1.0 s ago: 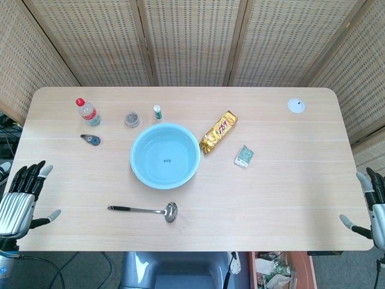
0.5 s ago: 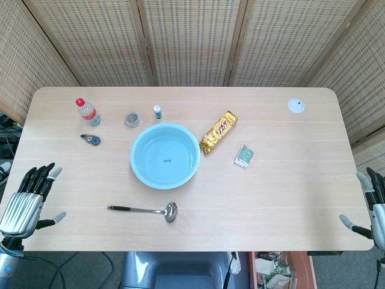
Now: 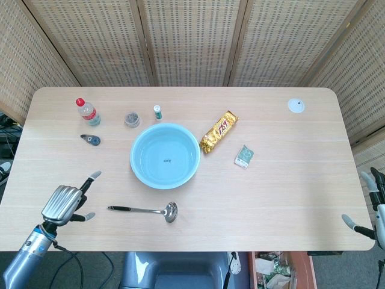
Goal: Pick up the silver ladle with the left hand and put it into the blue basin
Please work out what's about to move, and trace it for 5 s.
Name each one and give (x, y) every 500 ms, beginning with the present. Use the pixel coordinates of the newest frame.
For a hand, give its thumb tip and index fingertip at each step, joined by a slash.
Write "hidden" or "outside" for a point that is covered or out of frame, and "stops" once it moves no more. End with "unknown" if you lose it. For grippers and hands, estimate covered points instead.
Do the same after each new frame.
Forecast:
silver ladle with black handle: (146, 211) (146, 211) (146, 211) (146, 211) (146, 211) (146, 211) (146, 211) (145, 210) (144, 205) (147, 192) (154, 166)
left robot hand: (94, 214)/(100, 172) (110, 220)/(120, 188) (117, 216)/(122, 201) (120, 215)/(124, 202) (122, 214)/(126, 204) (124, 213)/(128, 205) (125, 213)/(129, 205) (126, 211)/(128, 205) (123, 204)/(125, 198) (123, 190)/(127, 183) (130, 162)/(135, 155)

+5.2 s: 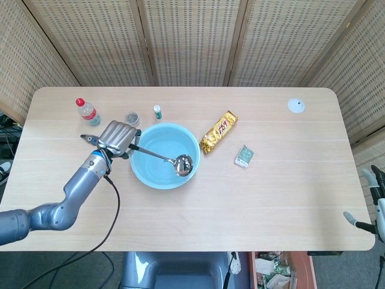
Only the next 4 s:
silver ladle with black handle: (156, 155) (152, 143) (154, 139) (155, 141) (160, 146) (163, 148) (158, 148) (153, 148) (149, 148)
left robot hand: (133, 151)/(138, 143) (132, 140)/(136, 134) (134, 135)/(139, 129) (139, 136)/(143, 130) (144, 141)/(148, 135) (144, 144)/(149, 138) (138, 145)/(143, 138) (132, 145)/(137, 137) (127, 144)/(132, 137)

